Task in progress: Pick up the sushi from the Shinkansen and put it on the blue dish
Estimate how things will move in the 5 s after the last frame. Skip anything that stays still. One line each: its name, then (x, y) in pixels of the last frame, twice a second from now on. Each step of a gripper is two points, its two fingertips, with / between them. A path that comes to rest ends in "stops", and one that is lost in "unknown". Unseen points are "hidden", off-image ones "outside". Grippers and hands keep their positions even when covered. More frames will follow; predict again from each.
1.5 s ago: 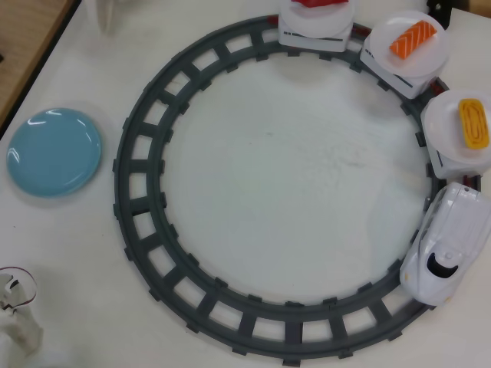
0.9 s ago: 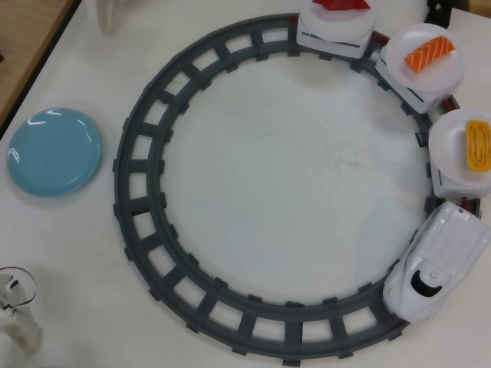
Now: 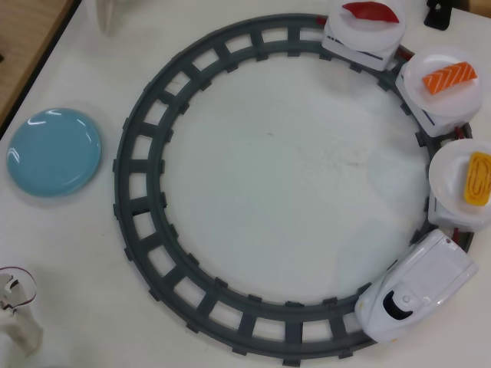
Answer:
yellow egg sushi: (479, 179) (474, 197) (468, 215) (463, 234) (453, 250) (442, 267) (428, 281) (412, 295) (395, 306) (376, 314) (356, 322)
orange salmon sushi: (450, 77) (457, 94) (464, 110) (471, 127) (474, 144) (476, 162) (475, 180) (472, 198) (467, 217) (461, 236) (452, 253)
red tuna sushi: (371, 12) (386, 21) (402, 31) (417, 40) (430, 52) (442, 65) (453, 80) (462, 95) (470, 112) (475, 129) (479, 148)
white toy Shinkansen engine: (415, 287) (398, 297) (382, 307) (365, 317) (345, 323) (325, 328) (303, 329) (282, 329) (263, 326) (245, 322) (228, 315)
train car with white plate: (471, 185) (466, 202) (461, 220) (456, 238) (446, 253) (436, 269) (423, 282) (408, 295) (392, 304) (375, 312) (356, 320)
train car with white plate: (441, 90) (448, 105) (455, 120) (463, 136) (467, 152) (470, 169) (470, 187) (466, 204) (461, 221) (455, 238) (445, 255)
train car with white plate: (364, 30) (379, 38) (394, 47) (409, 55) (420, 67) (432, 79) (443, 93) (452, 107) (459, 123) (465, 138) (469, 155)
white robot gripper: (12, 277)/(18, 282) (42, 258)/(46, 264) (72, 239)/(74, 246) (102, 220)/(103, 228) (106, 239)/(107, 243) (111, 258)/(112, 261) (121, 282)/(121, 284) (123, 246)/(128, 293) (130, 243)/(135, 290) (138, 239)/(142, 285) (153, 238)/(152, 287)

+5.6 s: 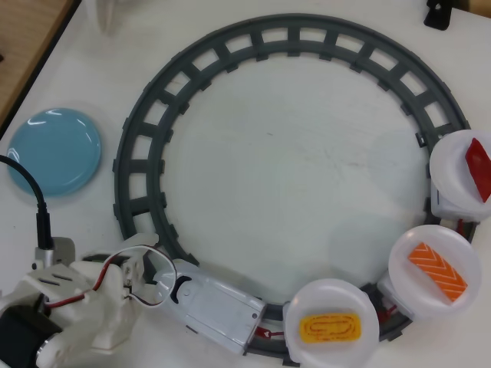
yellow egg sushi: (330, 327) (308, 329) (286, 328) (265, 326) (245, 321) (226, 314) (211, 302) (203, 290) (200, 281) (173, 251) (112, 211)
orange salmon sushi: (437, 271) (422, 286) (406, 299) (389, 309) (371, 318) (350, 324) (330, 328) (312, 330) (299, 330) (277, 329) (256, 325)
red tuna sushi: (480, 170) (478, 188) (475, 207) (470, 224) (462, 242) (451, 259) (438, 273) (427, 286) (417, 294) (400, 306) (381, 315)
white toy Shinkansen engine: (209, 304) (194, 293) (180, 280) (168, 266) (157, 252) (149, 238) (144, 223) (140, 209) (137, 199) (133, 182) (131, 166)
train car with white plate: (332, 326) (311, 327) (289, 327) (269, 325) (250, 321) (232, 315) (215, 307) (200, 300) (191, 294) (176, 282) (162, 267)
train car with white plate: (432, 273) (418, 286) (404, 298) (387, 308) (369, 315) (350, 321) (331, 325) (314, 328) (300, 328) (280, 327) (259, 323)
train car with white plate: (471, 175) (469, 192) (465, 209) (460, 227) (452, 243) (443, 259) (432, 273) (421, 285) (412, 293) (395, 303) (378, 312)
white robot gripper: (156, 238)/(154, 288) (164, 238)/(162, 286) (181, 246)/(176, 292) (200, 261)/(191, 306) (208, 271)/(195, 314) (212, 273)/(198, 316) (211, 276)/(198, 310) (205, 278)/(196, 301) (196, 270)/(194, 289) (165, 242)/(165, 258) (103, 204)/(106, 217)

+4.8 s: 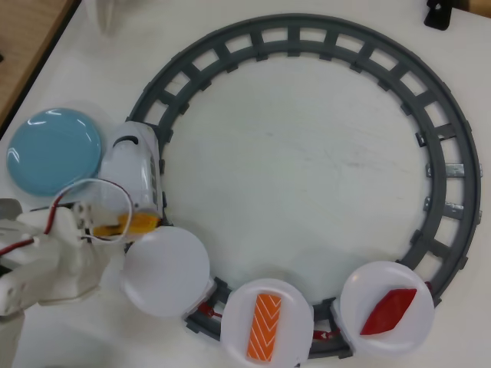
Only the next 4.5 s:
yellow egg sushi: (127, 225) (89, 189) (34, 174) (36, 166) (39, 158) (39, 152) (36, 148) stops
orange salmon sushi: (264, 327) (244, 322) (224, 314) (207, 303) (189, 292) (173, 280) (160, 265) (147, 249) (137, 233) (132, 219)
red tuna sushi: (388, 312) (369, 320) (348, 327) (326, 329) (304, 331) (282, 330) (261, 327) (239, 322) (220, 313) (205, 306)
white toy Shinkansen engine: (131, 172) (131, 156) (134, 142) (139, 128) (145, 114) (152, 100) (161, 88) (172, 75) (184, 65) (193, 57)
train car with white plate: (167, 273) (155, 258) (145, 244) (138, 227) (132, 210) (128, 193) (127, 175) (126, 157) (128, 141) (131, 130)
train car with white plate: (267, 325) (247, 320) (229, 314) (212, 304) (195, 295) (179, 284) (166, 270) (153, 255) (143, 240) (137, 227)
train car with white plate: (385, 309) (368, 316) (348, 323) (326, 325) (305, 327) (284, 327) (264, 324) (243, 320) (224, 313) (210, 306)
white robot gripper: (117, 218)/(120, 232) (81, 184)/(84, 195) (24, 167)/(29, 179) (26, 160)/(31, 171) (28, 152)/(33, 163) (32, 146)/(38, 156) (36, 140)/(48, 151) (28, 156)/(44, 171) (102, 285)/(106, 297) (114, 315)/(114, 330)

